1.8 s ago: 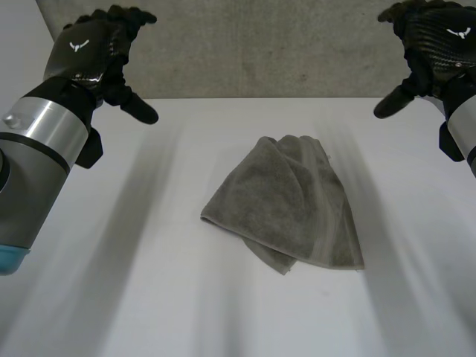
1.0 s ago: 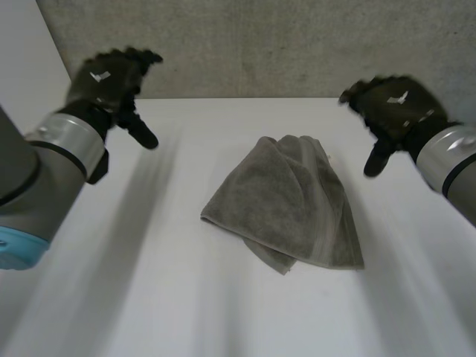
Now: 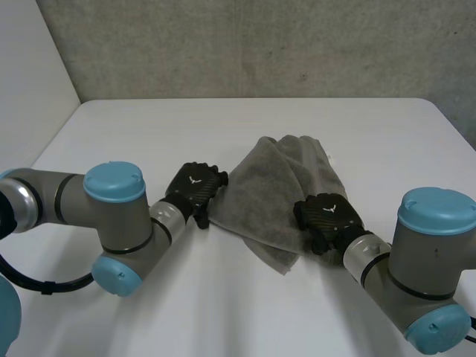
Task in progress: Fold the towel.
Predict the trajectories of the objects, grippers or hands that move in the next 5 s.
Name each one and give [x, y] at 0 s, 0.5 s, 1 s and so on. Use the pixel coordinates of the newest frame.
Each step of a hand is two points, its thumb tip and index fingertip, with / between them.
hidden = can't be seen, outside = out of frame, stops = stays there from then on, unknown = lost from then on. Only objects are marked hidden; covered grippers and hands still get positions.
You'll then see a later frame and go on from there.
gray towel: [286, 205] [285, 203] [283, 198] [278, 191] [256, 180] [244, 190] [237, 195] [242, 197] [248, 197] [246, 192] [244, 188]
left robot hand: [204, 225]/[225, 182] [212, 223]/[233, 181] [221, 222]/[241, 179] [217, 211]/[228, 181] [194, 142]/[201, 123] [192, 134]/[203, 119] [189, 143]/[201, 125] [175, 152]/[185, 134] [170, 173]/[179, 153] [170, 189]/[182, 162] [170, 205]/[184, 171]
right robot hand: [318, 251]/[301, 227] [320, 238]/[307, 216] [328, 215]/[317, 196] [342, 186]/[329, 169] [348, 153]/[338, 138] [313, 217]/[298, 168] [268, 262]/[253, 219] [310, 221]/[293, 197] [348, 205]/[325, 179] [348, 219]/[321, 189] [348, 234]/[318, 199]

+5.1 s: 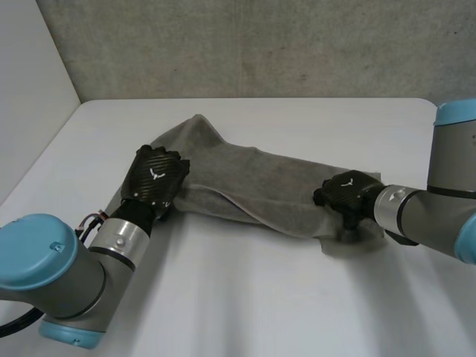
gray towel: [243, 187] [247, 190] [251, 193] [251, 192] [251, 191] [251, 191] [252, 190] [256, 193] [259, 198] stops
left robot hand: [170, 208]/[184, 173] [174, 210]/[192, 171] [178, 212]/[199, 170] [173, 208]/[191, 168] [167, 204]/[182, 166] [162, 210]/[177, 171] [157, 223]/[173, 180] [153, 229]/[178, 170] [151, 239]/[180, 180] [149, 243]/[178, 185] [148, 241]/[174, 184]
right robot hand: [348, 237]/[318, 202] [288, 242]/[267, 195] [228, 248]/[216, 189] [276, 240]/[264, 194] [324, 232]/[312, 198] [353, 224]/[342, 198] [368, 215]/[360, 193] [401, 201]/[395, 184] [413, 206]/[407, 191] [413, 208]/[407, 194] [412, 210]/[406, 196]

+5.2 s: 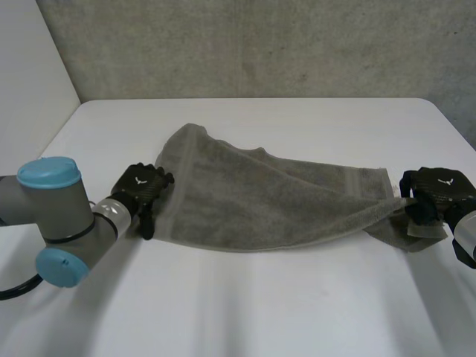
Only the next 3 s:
left robot hand: [147, 237]/[172, 181] [150, 227]/[168, 181] [153, 221]/[166, 180] [153, 222]/[164, 186] [153, 221]/[167, 179] [156, 223]/[169, 179] [155, 228]/[168, 187]

